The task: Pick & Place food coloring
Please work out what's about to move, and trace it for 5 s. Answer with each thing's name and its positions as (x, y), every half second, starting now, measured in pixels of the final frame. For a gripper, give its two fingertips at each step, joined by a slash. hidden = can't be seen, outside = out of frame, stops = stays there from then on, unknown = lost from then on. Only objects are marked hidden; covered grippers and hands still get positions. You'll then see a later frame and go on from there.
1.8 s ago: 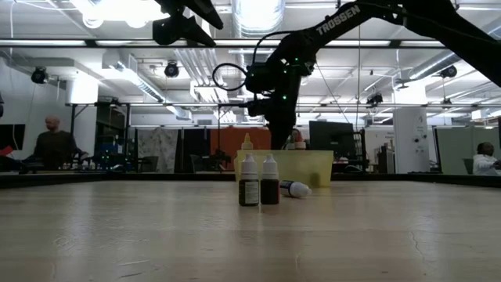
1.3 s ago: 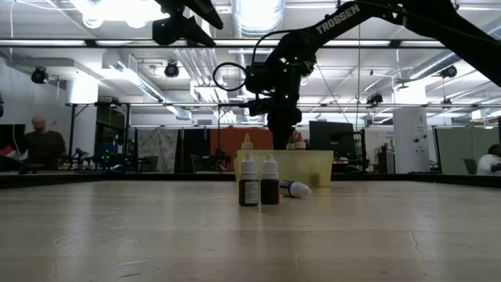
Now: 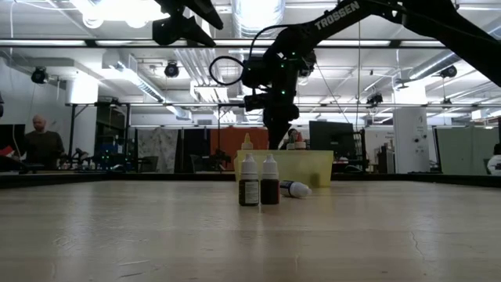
robot's left gripper: (214, 43)/(222, 30) (214, 44)/(222, 31) (214, 44)/(222, 31) (214, 44)/(222, 31) (214, 44)/(222, 31) (214, 44)/(222, 31) (214, 44)/(222, 31) (214, 44)/(221, 31) (225, 56)/(230, 40) (242, 90)/(246, 69) (234, 125)/(244, 111)
robot's right gripper: (271, 152)/(271, 152) (271, 162)/(270, 162) (269, 165)/(269, 165) (271, 171)/(271, 171) (273, 174)/(273, 174) (275, 171)/(274, 171) (274, 128)/(274, 131) (290, 72)/(289, 82) (315, 34)/(314, 49) (327, 56)/(326, 70) (322, 66)/(322, 76)

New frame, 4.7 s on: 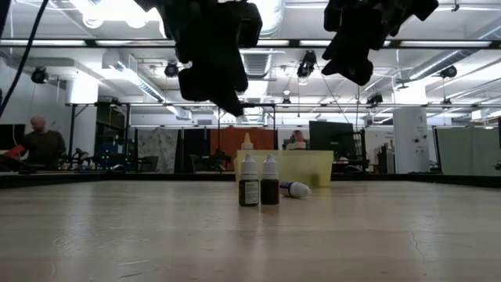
dark dropper bottle with white label: (249, 182) (249, 182) (249, 182) (249, 182) (249, 182) (250, 182) (250, 182) (252, 173) (253, 151) (251, 115) (247, 124)
robot's left gripper: (237, 110)/(242, 91) (231, 131)/(242, 120) (230, 162)/(243, 156) (243, 158)/(258, 150) (240, 165)/(253, 159) (249, 183)/(263, 177) (245, 192)/(258, 187) (247, 187)/(253, 184) (255, 152)/(259, 149) (250, 121)/(252, 121) (246, 129)/(248, 129)
robot's right gripper: (324, 60)/(324, 72) (322, 66)/(321, 76) (323, 67)/(321, 75) (322, 68)/(320, 76) (321, 70)/(319, 77) (320, 71)/(319, 77) (320, 71)/(319, 77) (320, 72)/(319, 76) (320, 72)/(319, 76) (322, 69)/(322, 74) (346, 40)/(346, 44)

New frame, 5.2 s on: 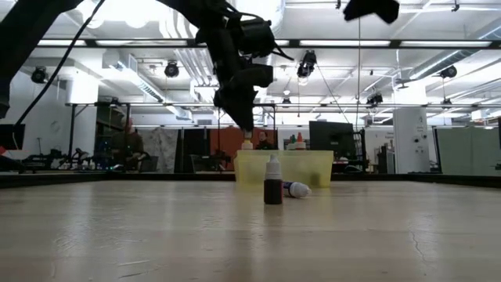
robot's left gripper: (248, 131)/(249, 130) (251, 134)/(253, 134) (249, 152)/(251, 152) (246, 154)/(248, 154) (247, 155)/(248, 154) (246, 156)/(247, 156) (247, 160)/(248, 160) (247, 165)/(249, 165) stops
robot's right gripper: (344, 18)/(345, 22) outside stops

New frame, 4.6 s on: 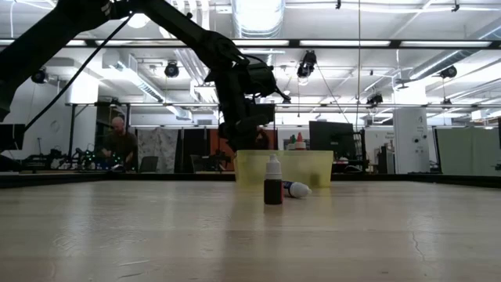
robot's left gripper: (247, 165)/(249, 165) (245, 165)/(248, 164) (249, 135)/(252, 133) (266, 79)/(269, 76) (275, 21)/(275, 21) outside outside (255, 39)/(259, 24) (255, 66)/(260, 39) (276, 92)/(280, 72) (286, 111)/(291, 96)

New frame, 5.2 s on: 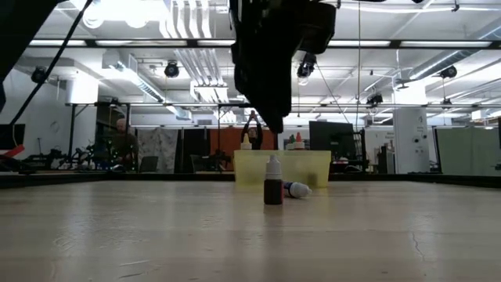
dark dropper bottle with red label: (273, 182) (273, 182) (273, 182) (273, 182) (273, 180) (271, 173) (269, 166) (266, 158) (263, 148) (258, 144) (253, 161)
robot's left gripper: (274, 127)/(280, 115) (264, 154)/(270, 145) (256, 180)/(265, 177) (267, 176)/(278, 172) (268, 175)/(277, 172) (270, 174)/(275, 173) (271, 171)/(273, 170) (274, 144)/(276, 142) (274, 126)/(276, 124) (255, 144)/(257, 144) (250, 157)/(252, 157)

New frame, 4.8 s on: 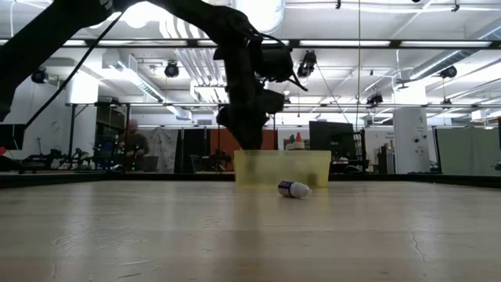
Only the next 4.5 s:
dark dropper bottle with red label: (254, 158) (252, 165) (252, 171) stops
robot's left gripper: (250, 155)/(252, 154) (252, 157)/(255, 157) (250, 164)/(253, 164) (251, 164)/(253, 164) (250, 164)/(254, 164) (251, 163)/(256, 161) (275, 114)/(281, 111) (285, 84)/(288, 78) (280, 120)/(275, 117) (290, 140)/(282, 140)

